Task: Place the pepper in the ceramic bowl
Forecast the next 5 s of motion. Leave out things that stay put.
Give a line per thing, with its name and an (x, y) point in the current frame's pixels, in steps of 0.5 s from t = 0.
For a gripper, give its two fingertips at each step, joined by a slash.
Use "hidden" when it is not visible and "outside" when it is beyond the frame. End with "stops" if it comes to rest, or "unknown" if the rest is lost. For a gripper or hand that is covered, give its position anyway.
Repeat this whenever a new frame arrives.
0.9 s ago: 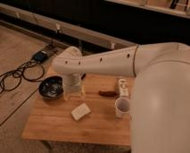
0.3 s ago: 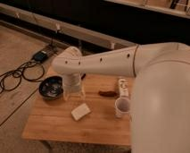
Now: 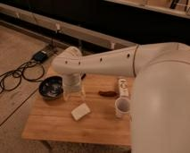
dark red pepper: (108, 94) (108, 94) (108, 94) (108, 94) (108, 94) (108, 94) (108, 94) (108, 94) (109, 94) (111, 93) (107, 88)
robot's right gripper: (67, 101)/(85, 99) (67, 101)/(85, 99) (67, 101)/(85, 99) (70, 102)/(88, 98) (86, 102)/(100, 93) (96, 101)/(105, 91) (103, 97)/(110, 87) (105, 98)/(111, 88) (105, 98)/(110, 90) (107, 95)/(108, 93) (105, 89)/(105, 88)

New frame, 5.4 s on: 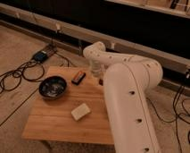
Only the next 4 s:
dark red pepper: (103, 83) hidden hidden hidden hidden hidden (53, 83) (53, 83) (52, 87)
robot's right gripper: (98, 84)/(98, 83) (90, 83)/(91, 82) (80, 82)/(80, 82) (70, 82)/(71, 81) (62, 83)/(62, 82) (53, 84)/(53, 83) (50, 89)/(52, 82) (49, 91)/(54, 78) (49, 91)/(54, 78)

